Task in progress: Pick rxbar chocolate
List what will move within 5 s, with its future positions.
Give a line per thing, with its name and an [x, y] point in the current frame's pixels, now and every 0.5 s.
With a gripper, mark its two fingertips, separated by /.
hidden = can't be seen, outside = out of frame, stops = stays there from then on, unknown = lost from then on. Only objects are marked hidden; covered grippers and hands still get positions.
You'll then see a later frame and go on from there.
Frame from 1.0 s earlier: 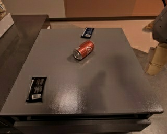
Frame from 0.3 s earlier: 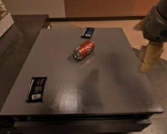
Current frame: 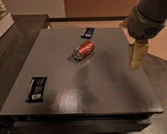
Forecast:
robot gripper: [120, 26]/[132, 69] [95, 27]/[116, 67] [72, 32]/[102, 68] [53, 39]/[90, 70] [37, 51]/[83, 74] [27, 61]/[78, 76] [23, 62]/[76, 74] [17, 68]/[71, 74] [15, 76]/[67, 78] [14, 82]/[65, 82] [12, 88]/[62, 85]

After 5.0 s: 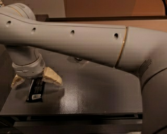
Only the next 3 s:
black chocolate RXBAR: [37, 90] [37, 90] [37, 90] [37, 89] [37, 88] [37, 79] [40, 68]
robot gripper: [12, 88]/[62, 85] [17, 90]/[56, 88] [23, 92]/[49, 90] [27, 93]/[45, 91] [28, 92]/[44, 90] [28, 82]/[44, 82] [31, 71]/[48, 70]

